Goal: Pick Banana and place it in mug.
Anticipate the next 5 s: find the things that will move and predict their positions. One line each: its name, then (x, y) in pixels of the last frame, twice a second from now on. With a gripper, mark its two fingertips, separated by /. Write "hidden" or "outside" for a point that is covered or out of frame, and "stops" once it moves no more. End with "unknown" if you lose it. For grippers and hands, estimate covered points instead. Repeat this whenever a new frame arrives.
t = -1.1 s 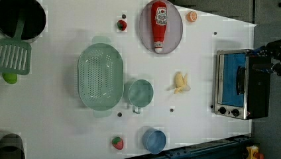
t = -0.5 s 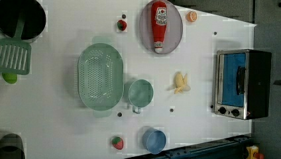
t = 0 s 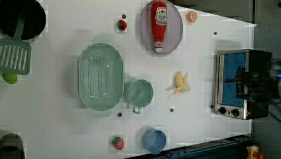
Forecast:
peeled yellow toy banana: (180, 83) (180, 82) (179, 82) (178, 82) (184, 82) (186, 84) (181, 90) (177, 96) (168, 97) (148, 88) (139, 87)
black robot gripper: (224, 81)/(234, 96) (208, 83)/(215, 94) (192, 85)/(195, 91) (176, 87)/(176, 89) (182, 87)/(182, 89) (185, 89)/(185, 91) (180, 96)/(181, 98) (176, 102)/(176, 104) (166, 104)/(167, 106) (146, 94)/(147, 96) (138, 91)/(139, 93)

